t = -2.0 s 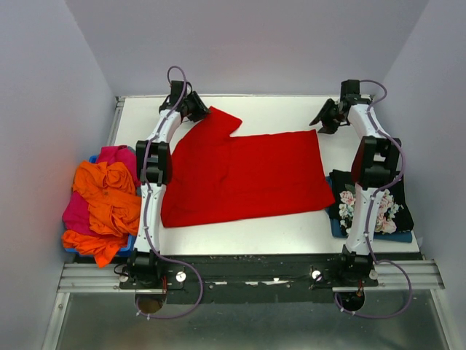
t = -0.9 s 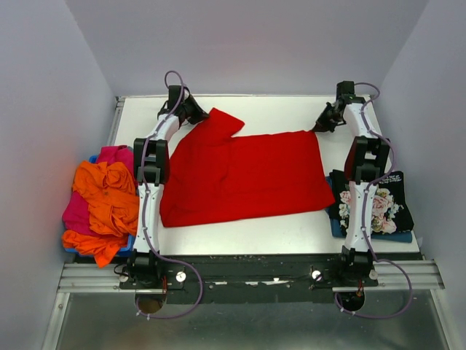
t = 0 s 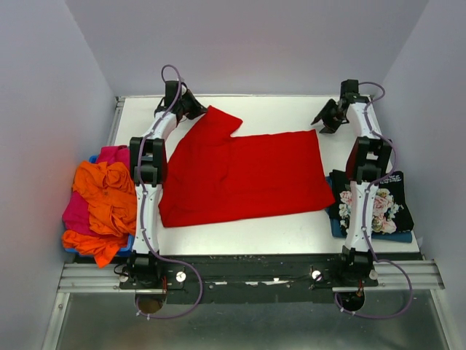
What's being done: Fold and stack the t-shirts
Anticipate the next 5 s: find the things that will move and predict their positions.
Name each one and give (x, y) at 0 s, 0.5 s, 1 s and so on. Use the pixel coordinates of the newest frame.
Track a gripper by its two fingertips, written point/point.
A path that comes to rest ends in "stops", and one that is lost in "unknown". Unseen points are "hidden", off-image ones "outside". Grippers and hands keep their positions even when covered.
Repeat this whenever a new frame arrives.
red t-shirt: (241, 174) (241, 174) (241, 174) (241, 173) (242, 174) (242, 174) (243, 176) (243, 183) (244, 187) stops
robot's left gripper: (206, 110)/(206, 110) (205, 114)/(205, 114) (205, 110)/(205, 110) (203, 106)/(203, 106) (197, 114)/(197, 114) (193, 109)/(193, 109) (187, 123)/(187, 123) (183, 138)/(183, 138) (181, 166)/(181, 166) (184, 196)/(184, 196) (188, 205)/(188, 205)
robot's right gripper: (312, 125)/(320, 132) (313, 133)/(313, 133) (318, 131)/(318, 131) (318, 128)/(318, 128) (319, 129)/(319, 129) (320, 131)/(320, 131) (328, 134)/(328, 134) (328, 145)/(328, 145) (328, 157)/(328, 157) (329, 166)/(329, 166) (330, 161)/(334, 166)

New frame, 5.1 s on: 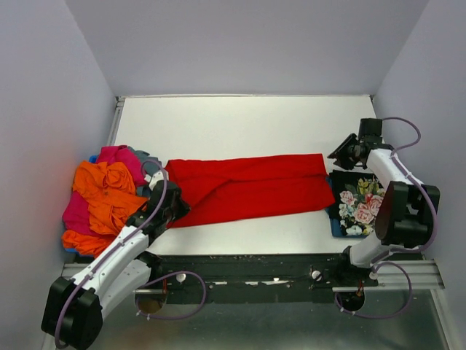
red t-shirt: (245, 188) (245, 188) (245, 188) (245, 188) (244, 184) (244, 177) (243, 171) (243, 171) (243, 171) (244, 170) (245, 166)
robot's left gripper: (189, 205)/(189, 205) (175, 205)/(190, 196) (180, 182)/(180, 182) (179, 163)/(179, 163) (183, 157)/(183, 157) (187, 145)/(187, 145) (190, 137)/(190, 137) stops
robot's right gripper: (329, 157)/(334, 162) (309, 160)/(309, 160) (315, 158)/(315, 158) (315, 158)/(315, 158) (318, 155)/(318, 155) (325, 150)/(325, 150) (327, 136)/(328, 137) (327, 147)/(335, 153) (322, 153)/(329, 158) (324, 154)/(324, 154) (325, 139)/(325, 139)

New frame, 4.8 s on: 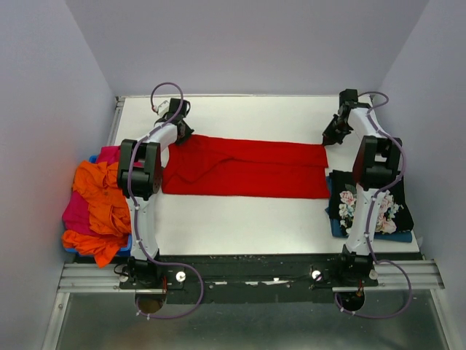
robot's left gripper: (186, 138)/(186, 138) (186, 137)/(186, 137) (178, 130)/(179, 129) (174, 138)/(181, 134) (186, 137)/(196, 133) (195, 141)/(202, 139) (204, 146)/(204, 146) (210, 148)/(210, 148) (223, 168)/(223, 168) (233, 174)/(233, 174) (232, 177)/(243, 174)
robot's right gripper: (324, 145)/(324, 145) (327, 134)/(330, 137) (312, 117)/(317, 120) (256, 128)/(260, 129) (253, 140)/(253, 140) (251, 139)/(251, 139) (251, 141)/(251, 141) (250, 142)/(250, 142) (250, 144)/(250, 144) (250, 147)/(250, 147) (250, 149)/(251, 149)

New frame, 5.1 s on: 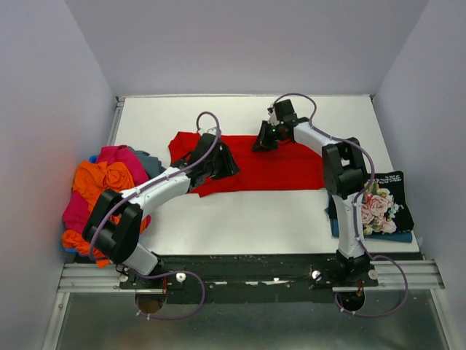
red t-shirt: (246, 163) (246, 163) (246, 163) (246, 163) (246, 163) (247, 161) (246, 159) (240, 171) (244, 173) stops
robot's left gripper: (229, 172)/(239, 170) (209, 171)/(209, 171) (198, 173)/(198, 173) (190, 167)/(190, 167) (193, 163)/(193, 163) (193, 161)/(193, 161) (194, 148)/(194, 148) (211, 124)/(211, 124) (241, 117)/(241, 117) (238, 117)/(251, 111) (213, 165)/(228, 161)
robot's right gripper: (251, 151)/(252, 151) (235, 164)/(235, 164) (237, 177)/(237, 177) (256, 171)/(256, 171) (296, 175)/(296, 175) (305, 181)/(305, 181) (294, 185)/(294, 185) (232, 219)/(232, 219) (265, 194)/(265, 194) (278, 228)/(283, 229) (277, 238)/(281, 239)

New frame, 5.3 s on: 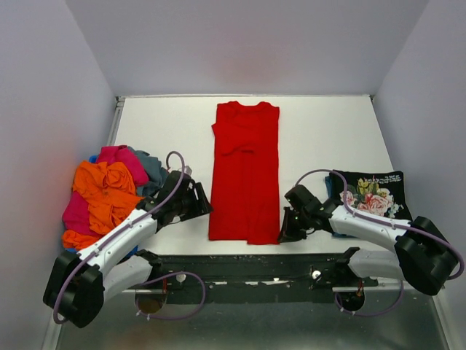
red t-shirt: (245, 174) (245, 174) (245, 174) (246, 163) (247, 152) (246, 146) (246, 145) (247, 144) (247, 144) (247, 144) (245, 147)
robot's left gripper: (199, 214)/(213, 210) (206, 233)/(214, 231) (212, 237)/(212, 237) (220, 192)/(220, 192) (216, 160)/(216, 160) (214, 141)/(214, 141) (210, 139)/(222, 131) (211, 171)/(220, 167) (210, 180)/(216, 177) (212, 180)/(216, 178) (216, 187)/(216, 187)
robot's right gripper: (278, 240)/(278, 240) (278, 240)/(278, 240) (279, 240)/(279, 240) (282, 196)/(282, 196) (282, 160)/(282, 160) (280, 148)/(280, 148) (278, 140)/(287, 146) (281, 178)/(287, 181) (277, 186)/(280, 188) stops

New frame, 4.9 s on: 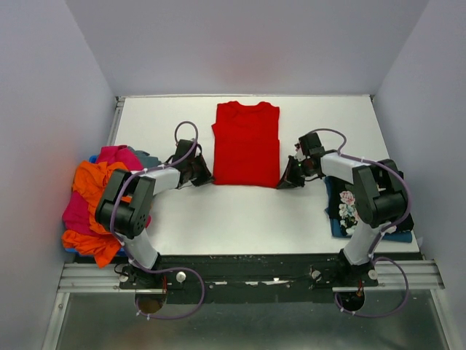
red t-shirt: (247, 144) (246, 152) (249, 158) (248, 153) (248, 147) (248, 146) (248, 146) (249, 145) (256, 148) (292, 165) (328, 180)
robot's left gripper: (216, 179)/(216, 179) (215, 198)/(215, 198) (212, 169)/(212, 169) (214, 135)/(214, 135) (213, 127)/(227, 116) (212, 128)/(225, 121) (216, 131)/(227, 125) (220, 131)/(222, 130) (223, 137)/(223, 137) (253, 146)/(253, 146) (303, 180)/(303, 180)
robot's right gripper: (277, 187)/(277, 187) (288, 192)/(288, 192) (288, 159)/(288, 159) (285, 135)/(285, 135) (283, 126)/(292, 133) (281, 135)/(289, 142) (279, 137)/(284, 141) (278, 138)/(279, 138) (287, 138)/(287, 138) (318, 152)/(318, 152) (389, 177)/(389, 177)

